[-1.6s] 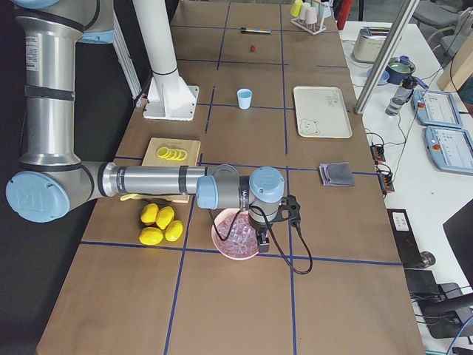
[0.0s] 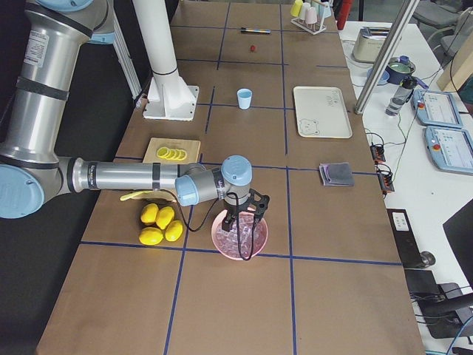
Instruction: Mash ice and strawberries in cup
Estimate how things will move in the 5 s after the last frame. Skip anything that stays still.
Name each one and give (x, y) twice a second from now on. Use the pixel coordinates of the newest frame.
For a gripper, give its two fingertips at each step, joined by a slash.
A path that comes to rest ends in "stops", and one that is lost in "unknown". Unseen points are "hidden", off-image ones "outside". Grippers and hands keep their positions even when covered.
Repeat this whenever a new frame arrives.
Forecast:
clear ice cube: (232, 229) (232, 229) (232, 229) (232, 229) (232, 229) (232, 229) (232, 229) (233, 225) (237, 206) (244, 167) (243, 141)
robot's right gripper: (239, 207)/(230, 227) (239, 211)/(228, 230) (237, 214)/(227, 232) (237, 215)/(226, 232) (240, 216)/(230, 232) (240, 217)/(230, 233) (240, 219)/(231, 232) (239, 221)/(235, 226) (245, 203)/(242, 208) (252, 160)/(249, 166) (253, 116)/(251, 121)

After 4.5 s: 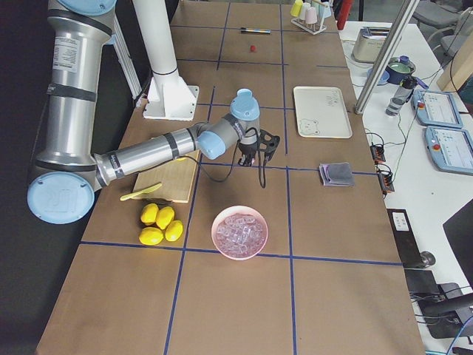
clear ice cube: (245, 164) (243, 140) (241, 115) (240, 91) hidden hidden hidden hidden hidden hidden hidden
robot's right gripper: (252, 157)/(250, 162) (253, 114)/(250, 118) (248, 91)/(245, 94) (244, 86)/(241, 90) (244, 87)/(241, 91) (249, 86)/(242, 95) (252, 105)/(245, 116) (252, 142)/(247, 159) (246, 186)/(245, 207) (241, 208)/(241, 230) (243, 218)/(244, 239)

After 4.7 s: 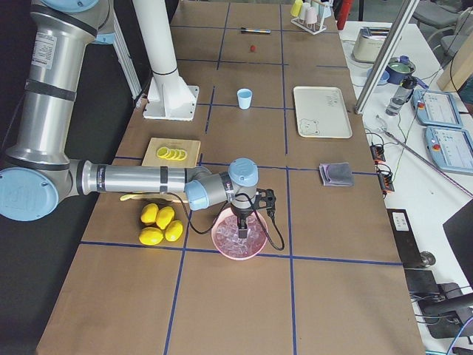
clear ice cube: (248, 237) (248, 237) (248, 237) (248, 237) (248, 237) (248, 237) (248, 237) (248, 236) (252, 206) (255, 173) (250, 142)
robot's right gripper: (242, 213)/(242, 235) (244, 219)/(245, 239) (247, 218)/(248, 236) (247, 218)/(249, 237) (246, 220)/(247, 238) (246, 221)/(247, 237) (246, 222)/(247, 236) (246, 226)/(247, 232) (253, 208)/(253, 213) (259, 160)/(259, 165) (255, 114)/(254, 119)

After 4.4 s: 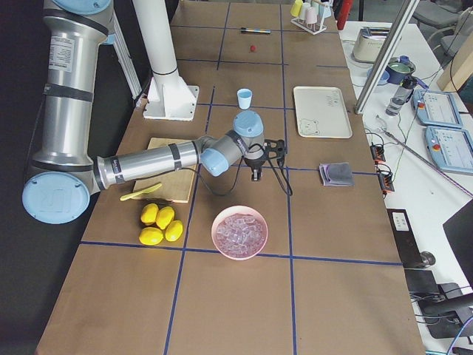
clear ice cube: (256, 180) (251, 149) (246, 118) (241, 92) hidden hidden hidden hidden hidden hidden hidden
robot's right gripper: (259, 171)/(258, 177) (257, 122)/(256, 127) (247, 94)/(246, 99) (244, 87)/(242, 91) (245, 87)/(243, 92) (248, 81)/(242, 96) (257, 103)/(250, 119) (256, 152)/(251, 172) (241, 195)/(238, 217) (237, 213)/(232, 235) (237, 220)/(232, 242)

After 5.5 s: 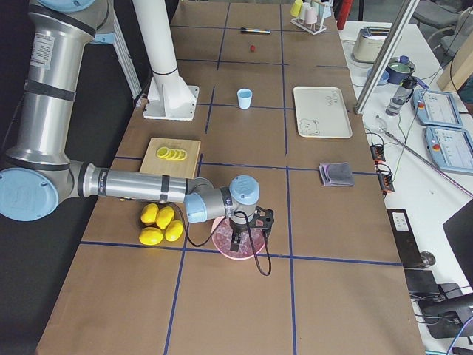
clear ice cube: (234, 247) (234, 247) (234, 247) (235, 243) (245, 216) (255, 190) (252, 159) (248, 127) (243, 96) hidden hidden
robot's right gripper: (240, 225)/(235, 247) (239, 227)/(235, 248) (238, 229)/(234, 247) (237, 234)/(235, 244) (239, 231)/(238, 237) (258, 185)/(257, 191) (265, 125)/(263, 131) (253, 88)/(251, 93) (249, 83)/(247, 87) (246, 89)/(243, 93) (252, 83)/(244, 97)

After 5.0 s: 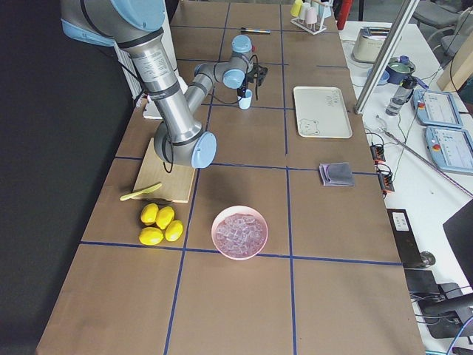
robot's left gripper: outside outside/(256, 1) (254, 21)/(253, 26) (251, 36)/(250, 44) (252, 40)/(251, 48) (253, 41)/(252, 48) (253, 42)/(252, 48) (253, 43)/(252, 48) (256, 46)/(256, 48) (256, 59)/(256, 61) (246, 74)/(246, 75)
robot's right gripper: (251, 83)/(244, 97) (260, 97)/(253, 112) (264, 117)/(259, 134) (265, 120)/(260, 137) (265, 121)/(260, 137) (265, 121)/(260, 138) (265, 121)/(261, 137) (265, 121)/(261, 137) (265, 120)/(261, 137) (266, 120)/(261, 136) (270, 122)/(265, 139)

